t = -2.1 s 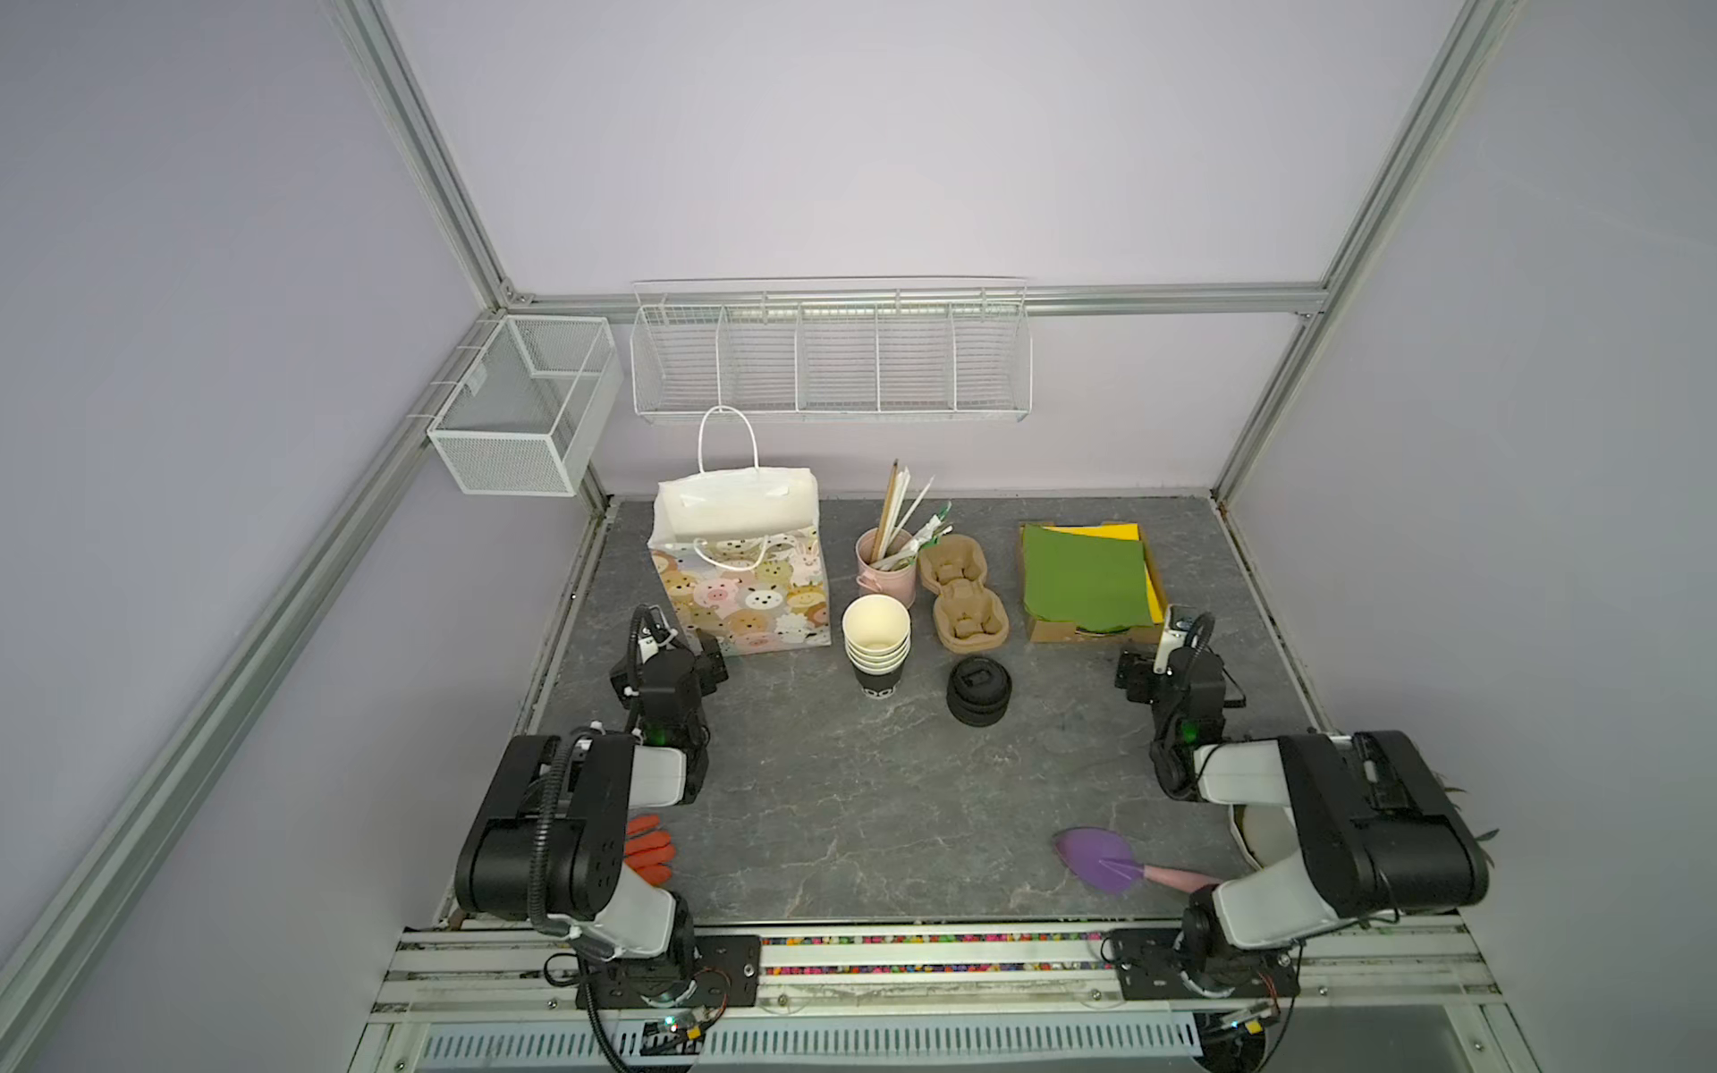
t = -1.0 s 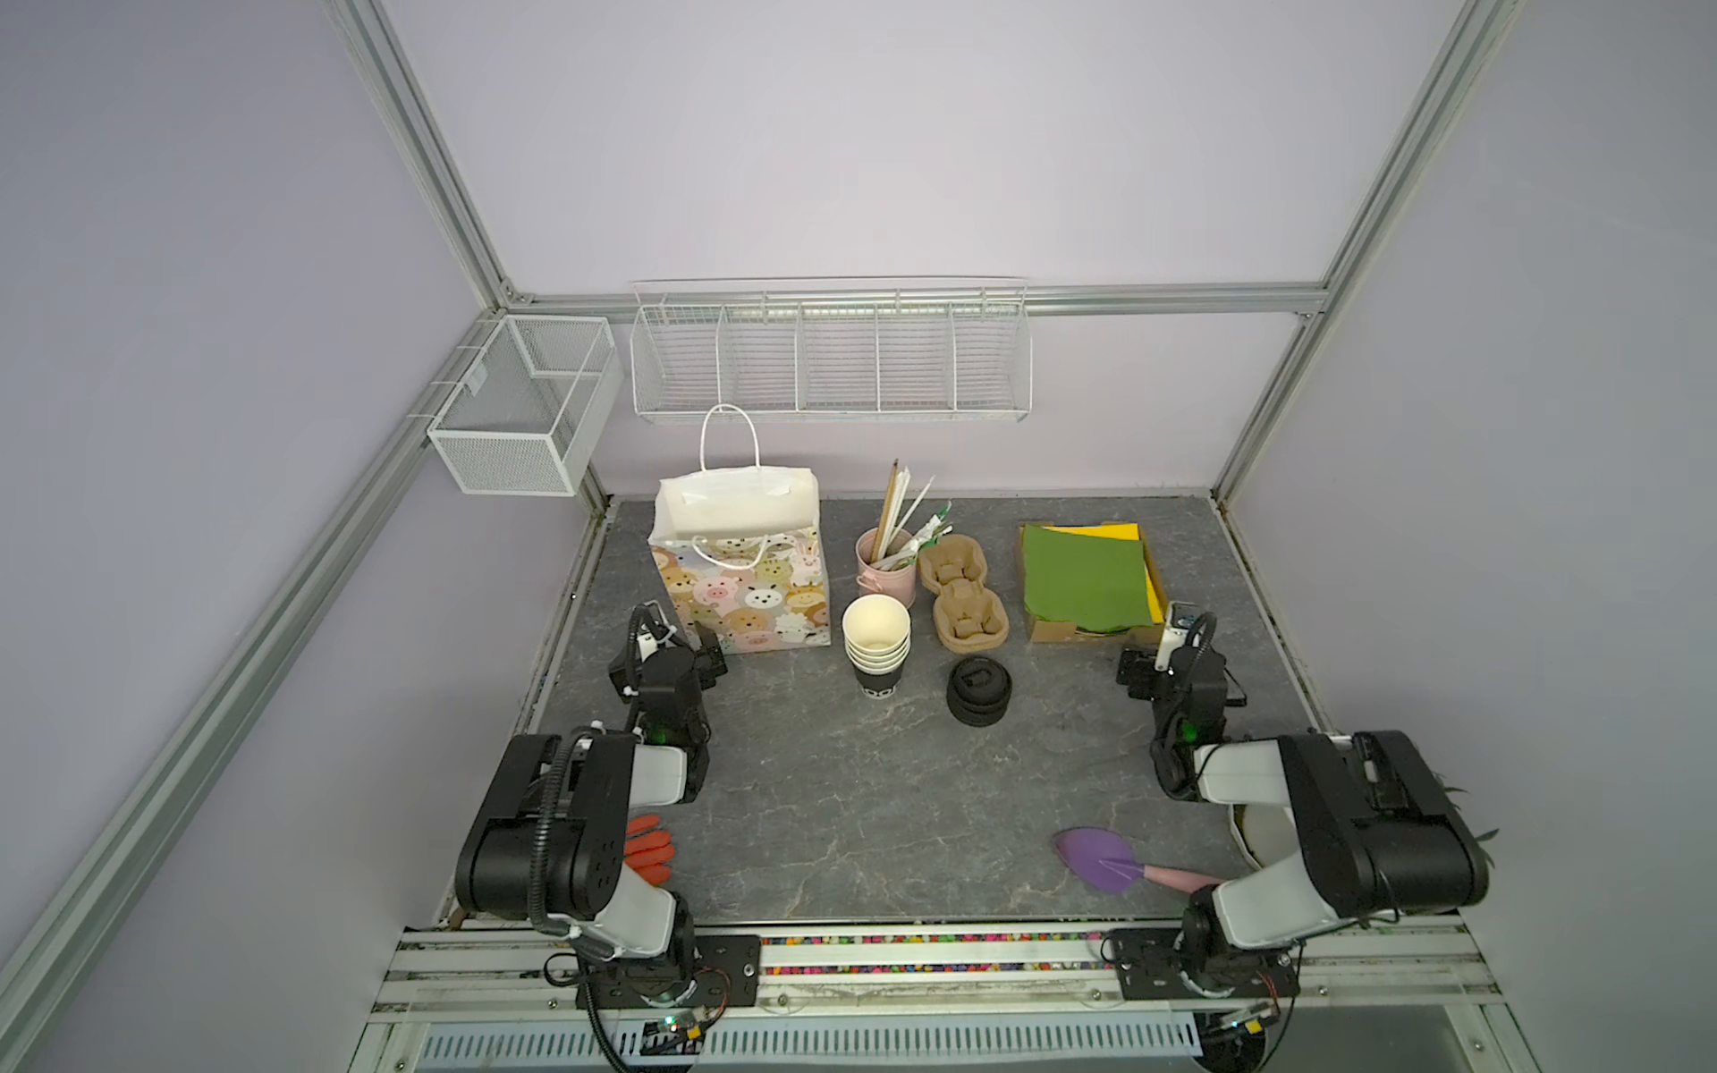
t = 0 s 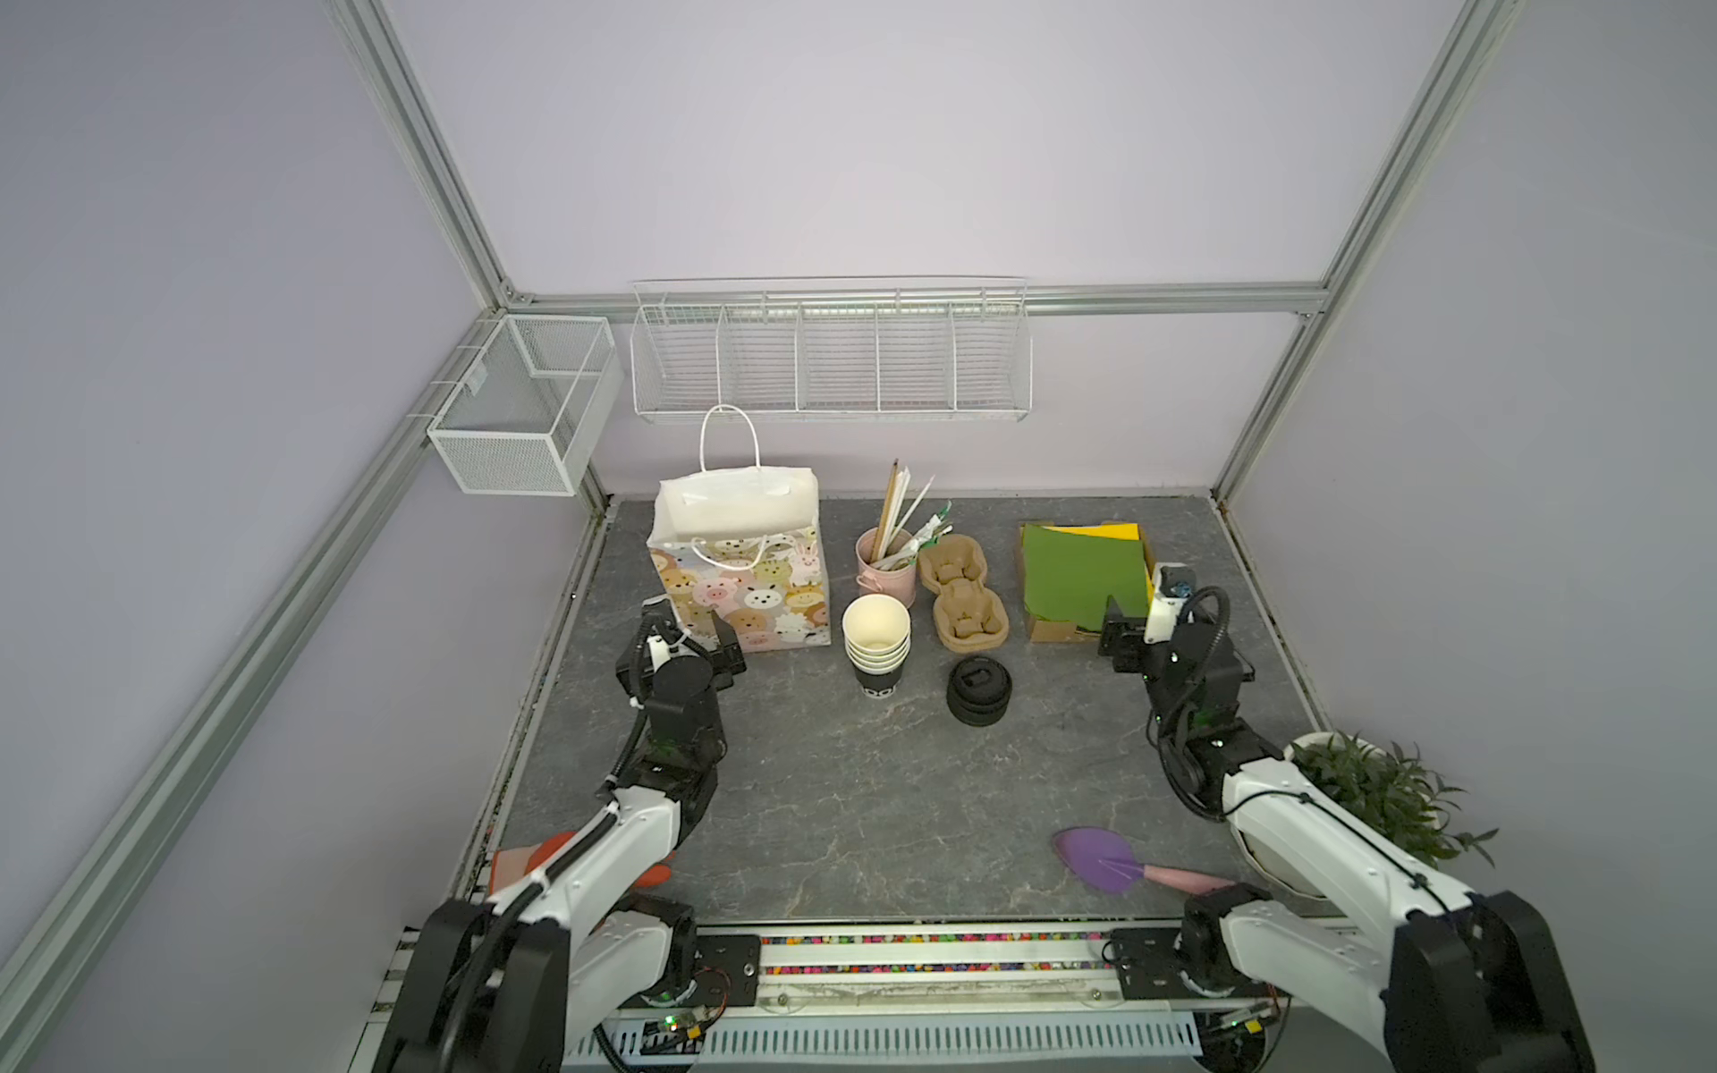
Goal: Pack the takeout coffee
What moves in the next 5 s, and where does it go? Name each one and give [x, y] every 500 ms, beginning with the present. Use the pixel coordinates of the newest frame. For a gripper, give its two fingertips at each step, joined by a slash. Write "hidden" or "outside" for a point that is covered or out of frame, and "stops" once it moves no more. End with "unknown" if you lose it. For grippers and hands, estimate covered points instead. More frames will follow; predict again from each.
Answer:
robot's left gripper: [638, 639]/[711, 617] [601, 662]/[662, 622] [676, 635]/[728, 610] [689, 613]/[751, 585] [690, 633]/[757, 606] [700, 642]/[767, 616] [741, 640]/[807, 621] [794, 637]/[848, 625] [817, 638]/[856, 630] [833, 628]/[856, 623] [842, 626]/[853, 624]
robot's right gripper: [1110, 598]/[1175, 600] [1152, 586]/[1210, 613] [1097, 610]/[1153, 624] [1016, 657]/[1071, 654] [962, 698]/[1017, 682] [953, 690]/[1011, 672] [955, 684]/[1013, 666] stops

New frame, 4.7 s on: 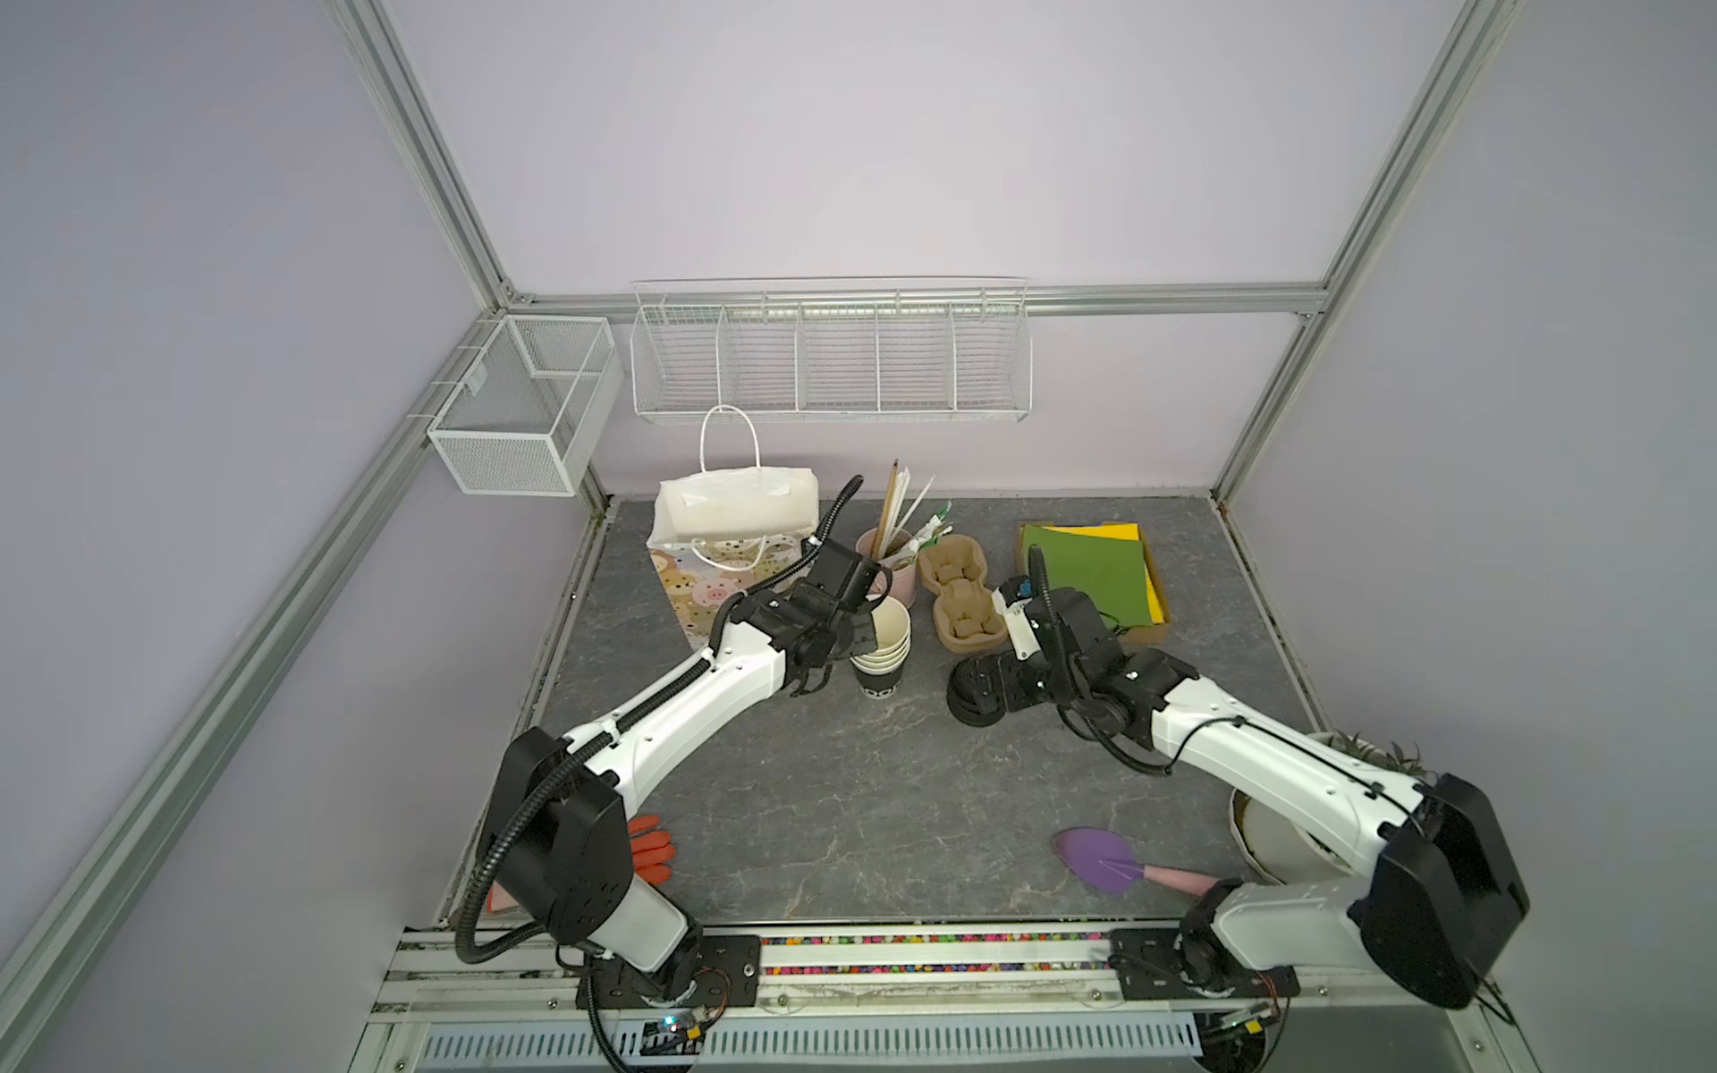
green paper cup: [877, 633] [877, 633] [877, 633] [878, 630] [883, 615] [884, 599] [879, 583] [877, 577] [875, 562] [864, 567] [868, 667]
stack of paper cups: [877, 652] [877, 652] [877, 652] [878, 650] [883, 640] [884, 628] stops
robot's left gripper: [837, 632]/[856, 628] [843, 625]/[852, 623] [848, 626]/[850, 626] [849, 621]/[851, 621] [851, 603]/[854, 603] [847, 587]/[850, 586] [841, 571]/[844, 570] [841, 567]/[843, 566] [841, 549]/[844, 548] [827, 540]/[830, 539] [829, 676]/[832, 676]
robot's right gripper: [963, 675]/[1019, 659] [962, 679]/[1018, 662] [960, 680]/[1015, 663] [944, 681]/[996, 665] [925, 670]/[974, 663] [922, 672]/[972, 667] [923, 672]/[975, 667] [927, 675]/[979, 670] [927, 677]/[980, 672] [939, 678]/[994, 671] [960, 692]/[1018, 685]

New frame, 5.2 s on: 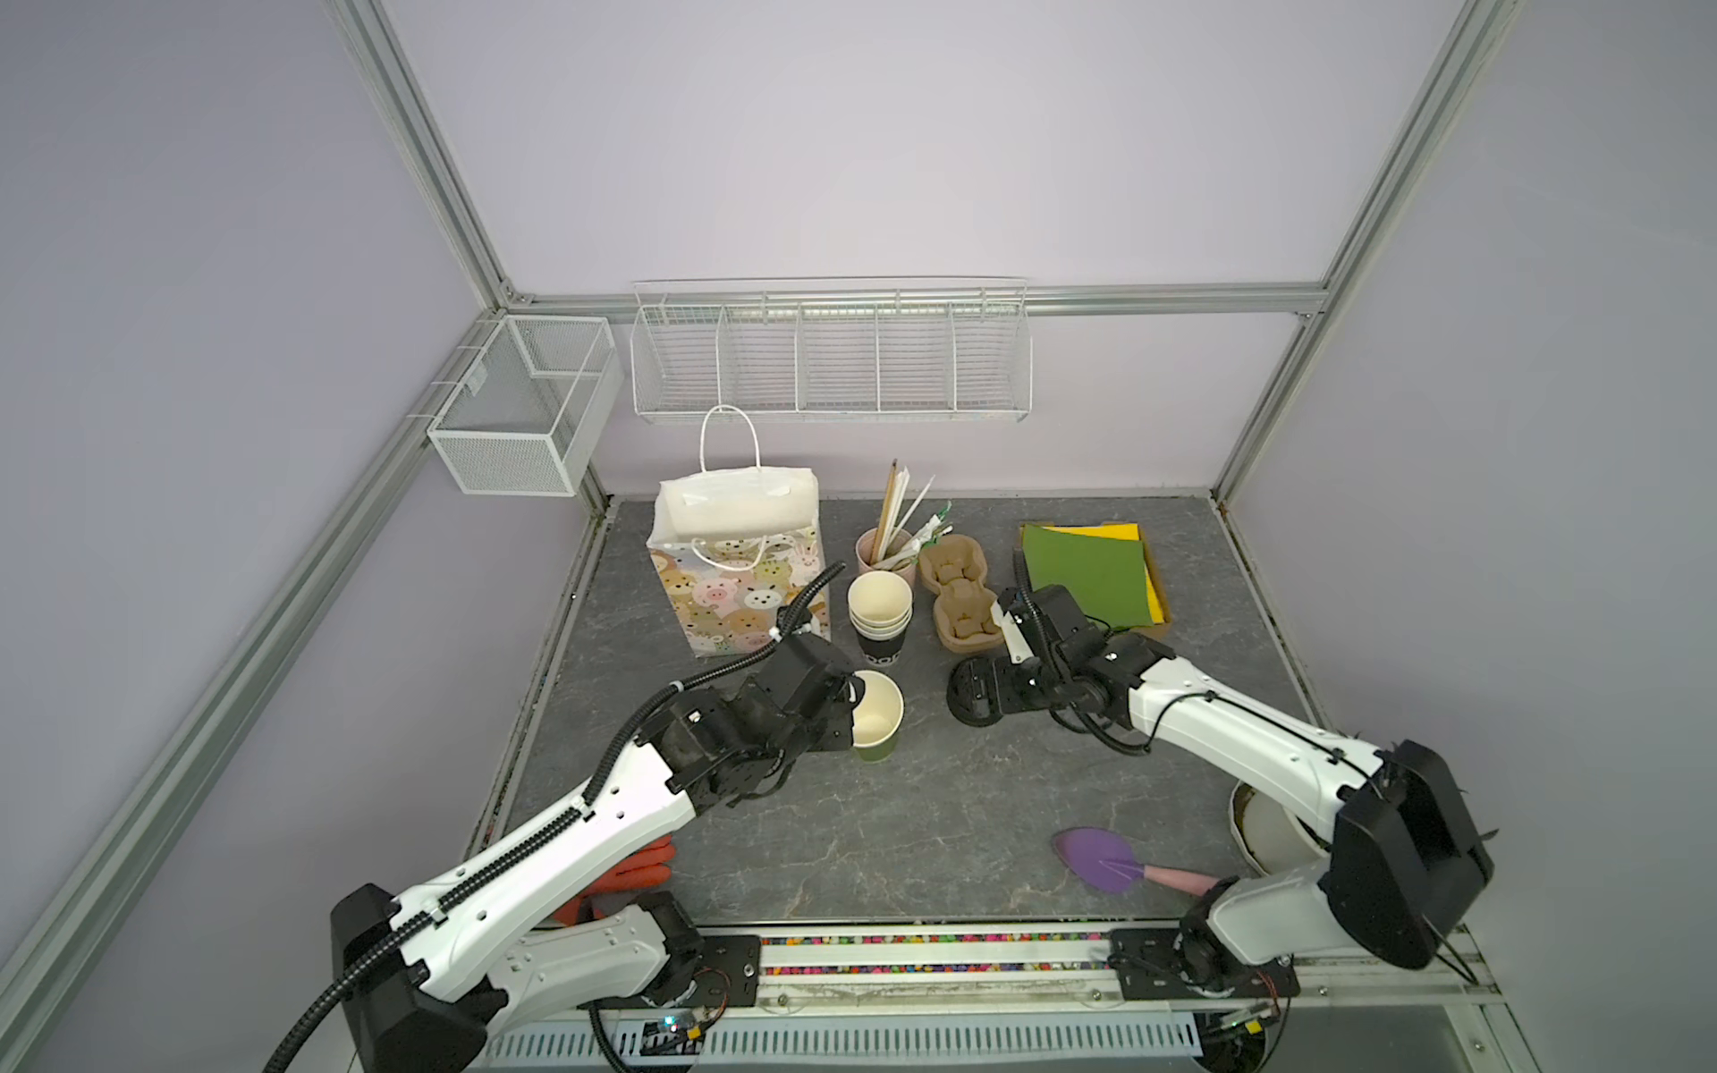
green paper cup: [872, 716] [888, 743] stops
black cup lid: [979, 684] [979, 684] [979, 684] [979, 684] [979, 684] [977, 683] [973, 679] [962, 677] [918, 708] [889, 738] [879, 740]
robot's left gripper: [831, 703]/[834, 703] [850, 730]/[853, 730] [856, 734]/[859, 734] [851, 739]/[864, 738] [814, 694]/[862, 693] [736, 658]/[798, 654] [706, 655]/[770, 654] stops
robot's right gripper: [960, 691]/[1020, 684] [958, 688]/[1013, 680] [959, 690]/[1011, 681] [959, 691]/[1009, 683] [959, 687]/[1008, 678] [959, 686]/[1002, 678] [956, 687]/[998, 677] [952, 678]/[995, 664] [907, 726]/[948, 698] [876, 757]/[915, 725] [867, 763]/[906, 729]

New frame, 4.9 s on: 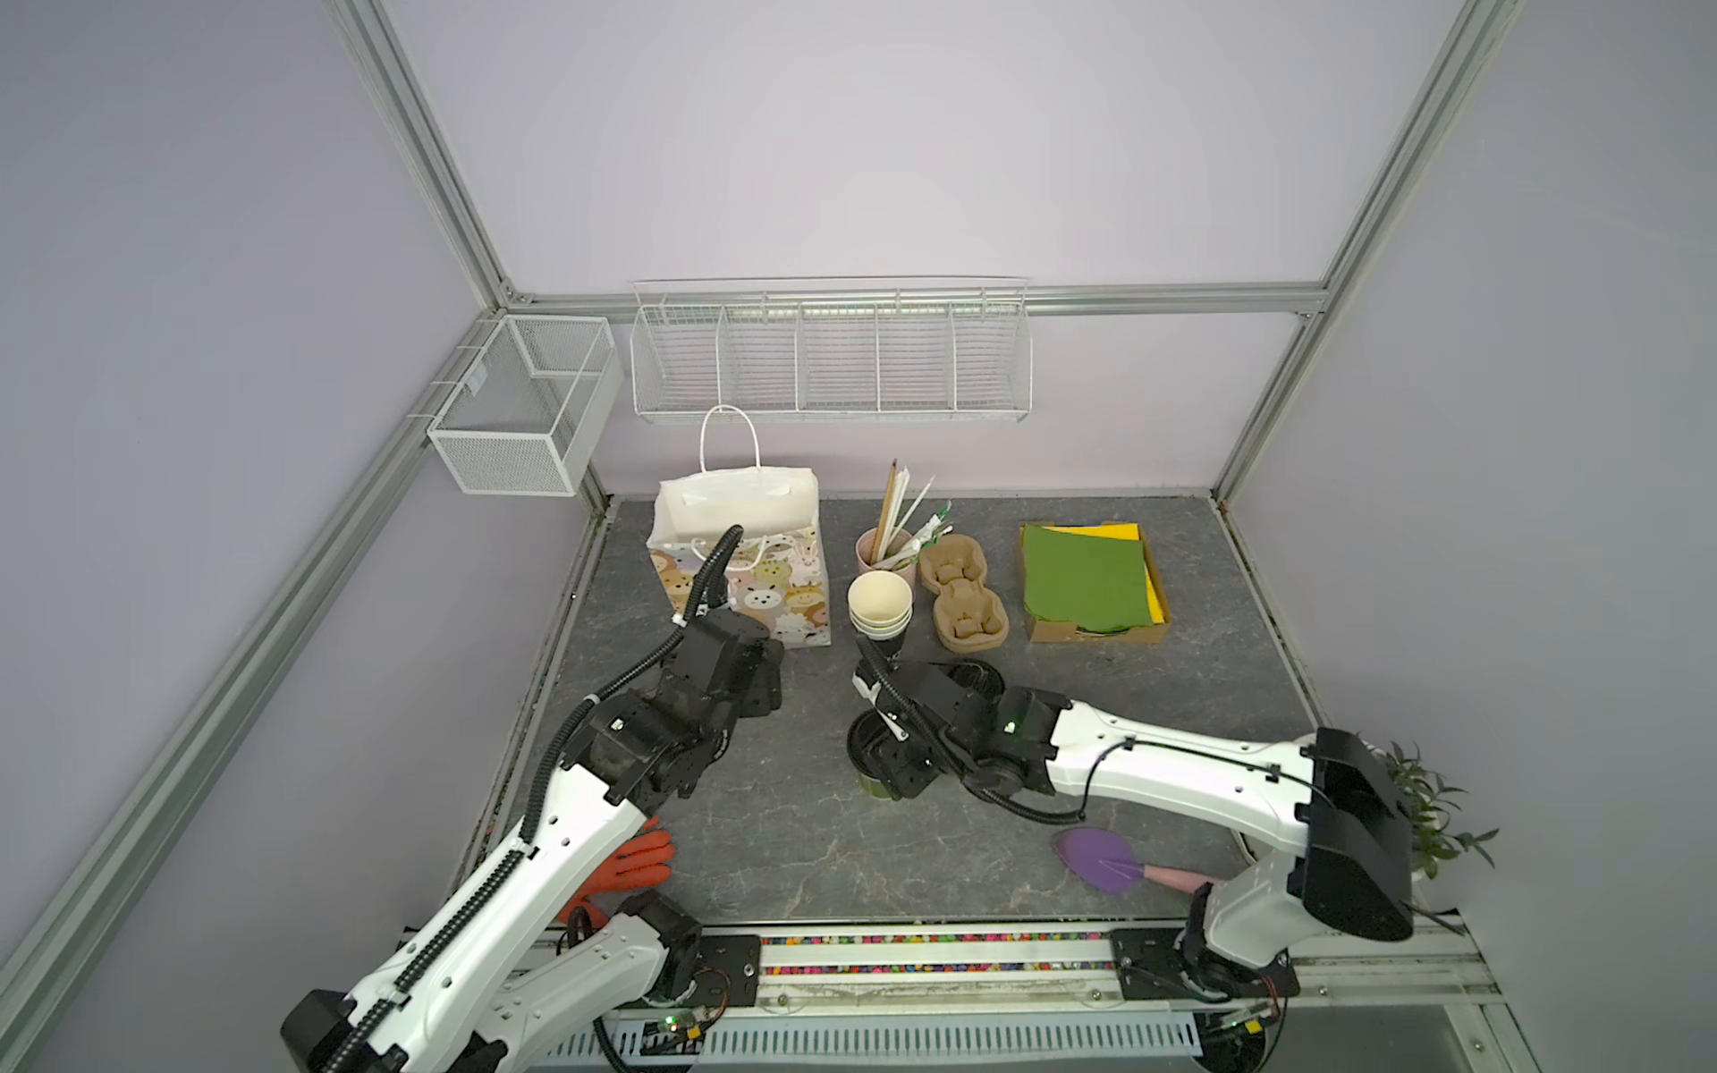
robot's left gripper: [702, 659]/[766, 656] [702, 659]/[766, 656] [702, 660]/[766, 656] [703, 660]/[767, 657] [704, 660]/[768, 657] [707, 663]/[772, 661] [753, 688]/[813, 685] [792, 744]/[845, 732] [801, 746]/[846, 734] [777, 731]/[831, 716] [701, 663]/[765, 649]

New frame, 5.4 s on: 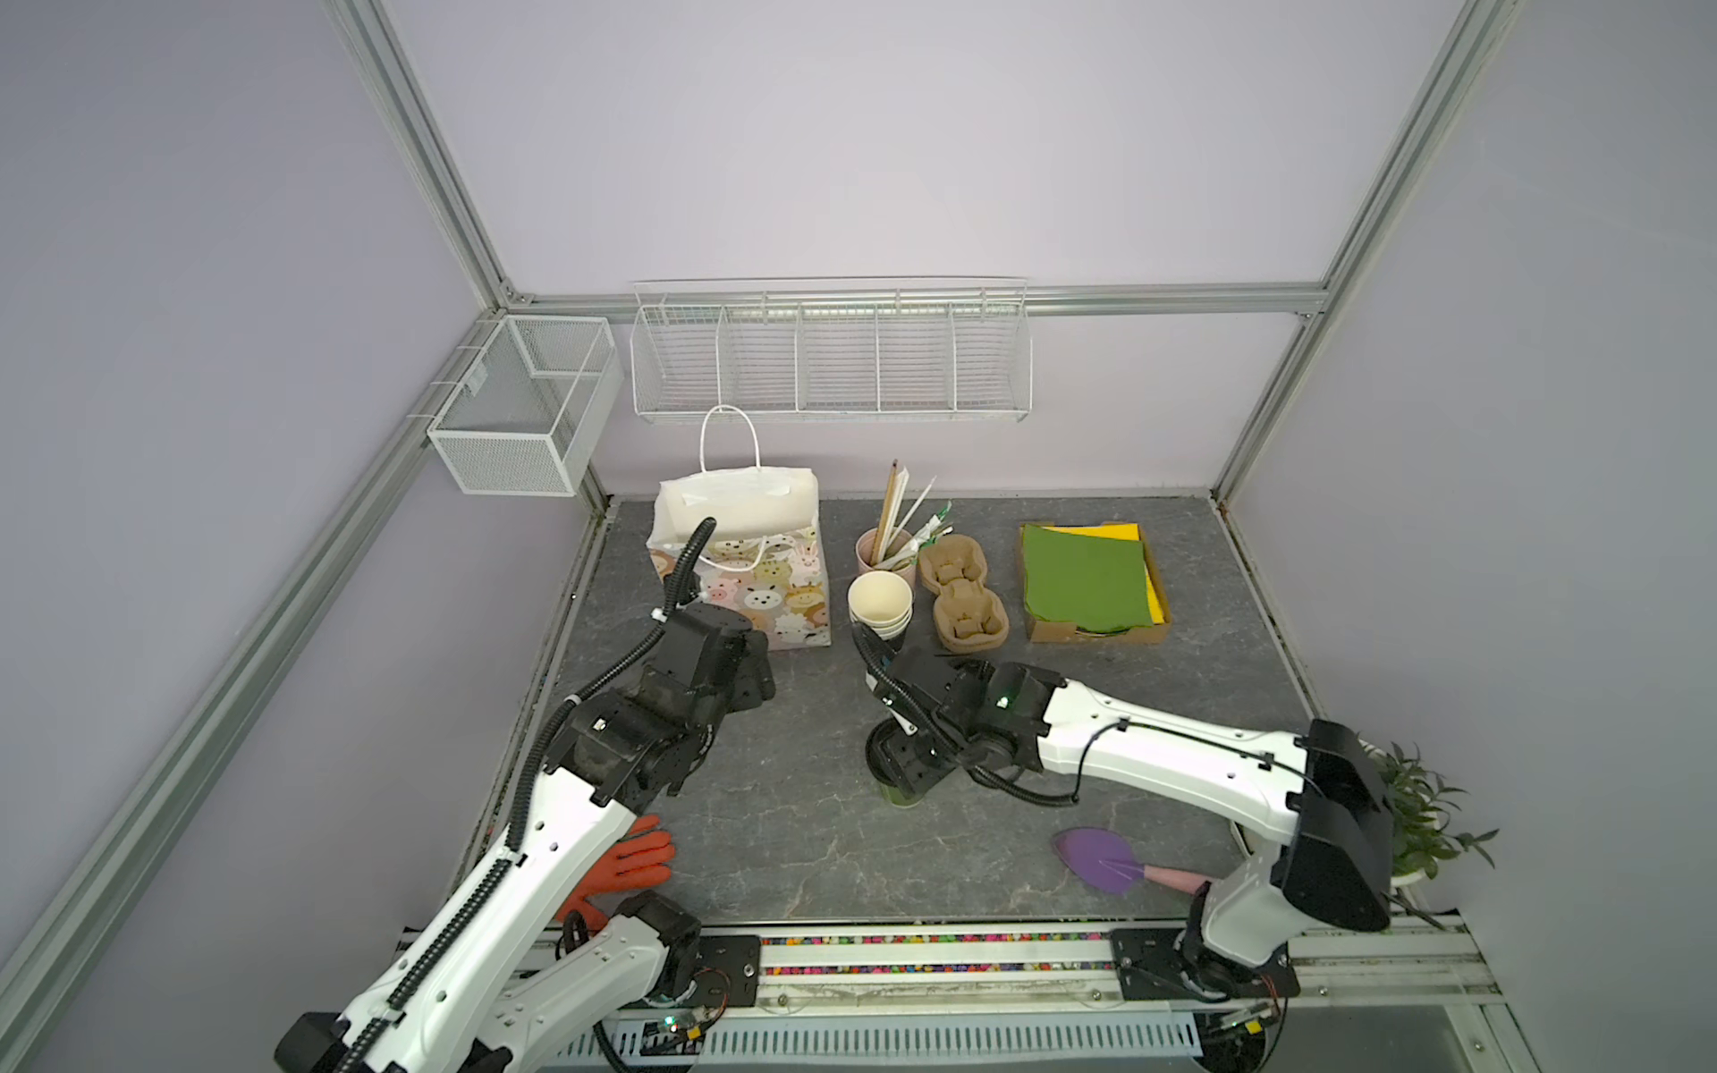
green paper cup: [899, 759] [994, 707] [1087, 667] [1146, 653] [1154, 653] [1155, 655] [1156, 655] hidden hidden [1156, 657] [1156, 657]
black cup lid: [899, 748] [998, 695] [1092, 653] [1153, 636] [1164, 634] [1164, 637] [1164, 639] hidden hidden [1164, 641] [1164, 641]
robot's right gripper: [886, 767]/[925, 738] [957, 716]/[1001, 694] [1082, 665]/[1133, 666] [1138, 632]/[1185, 648] [1148, 629]/[1193, 649] [1144, 627]/[1194, 651] [1150, 616]/[1202, 641] [1045, 629]/[1098, 637] [961, 711]/[1005, 709] [949, 734]/[987, 733] [947, 712]/[983, 713]

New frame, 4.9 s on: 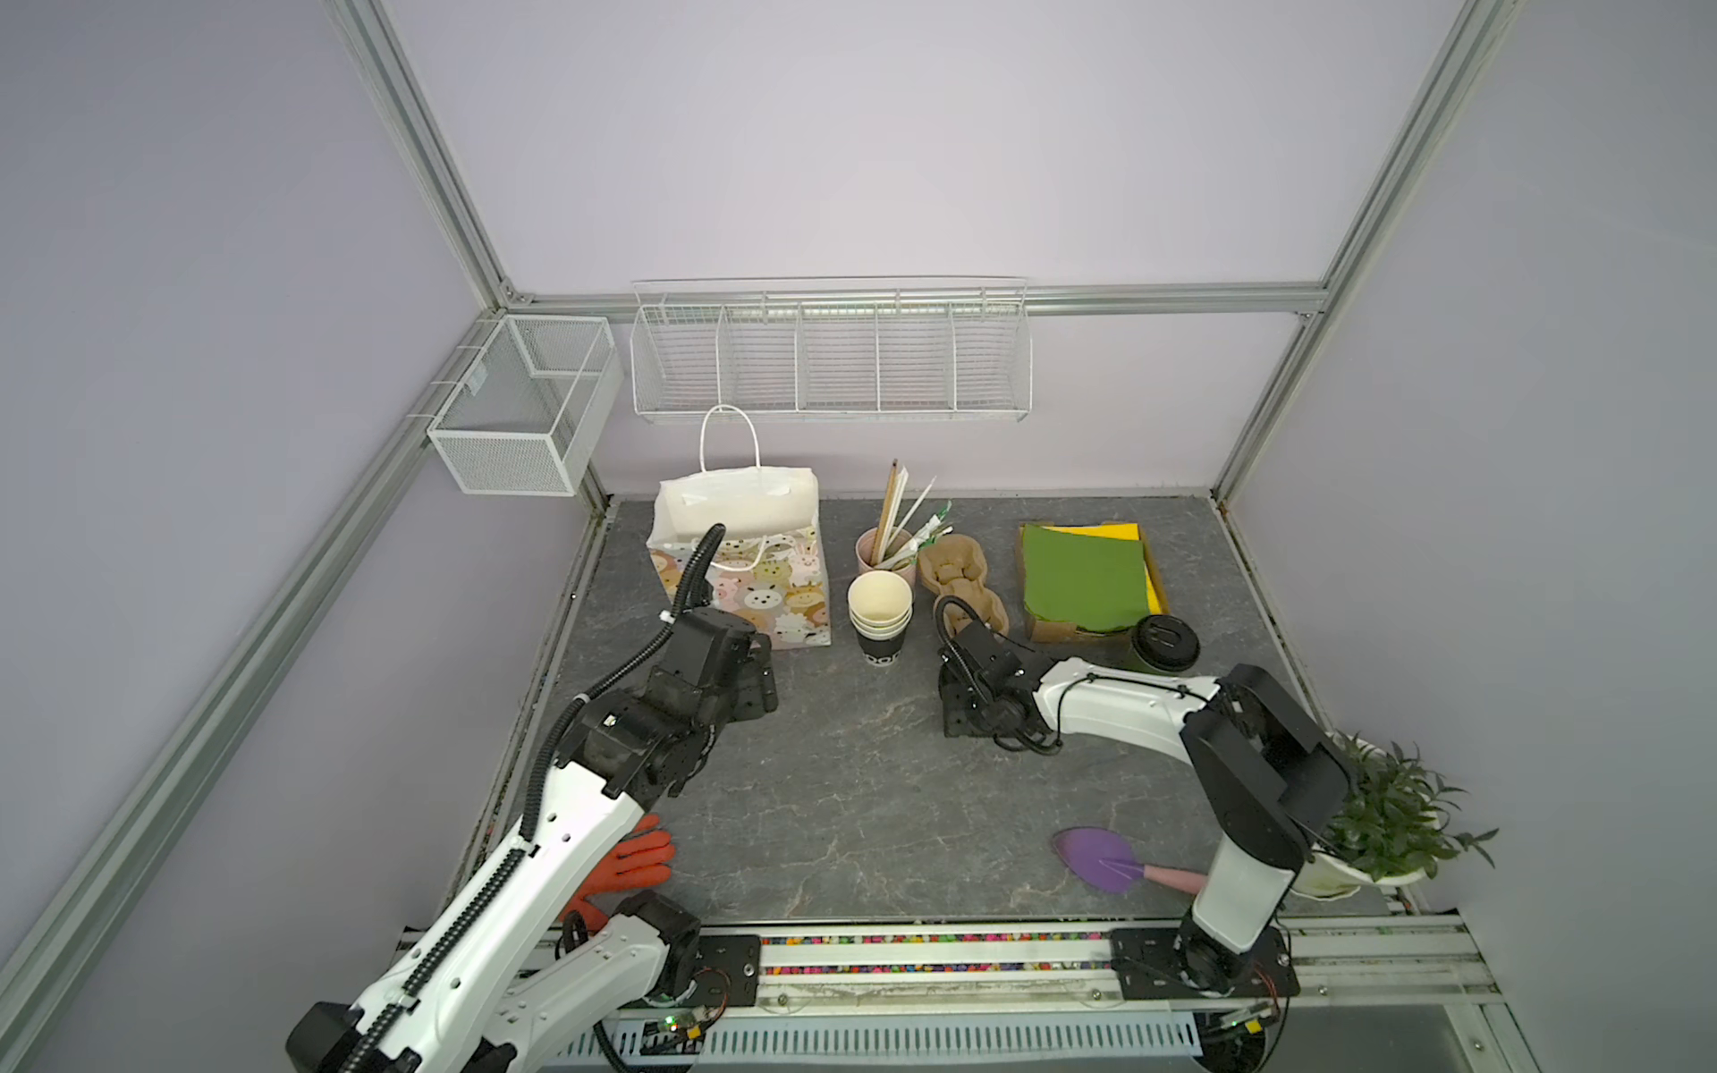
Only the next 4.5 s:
robot's right gripper: [946, 717]/[983, 718] [947, 700]/[983, 702] [947, 658]/[988, 658] [955, 591]/[988, 588] [947, 578]/[977, 575] stops

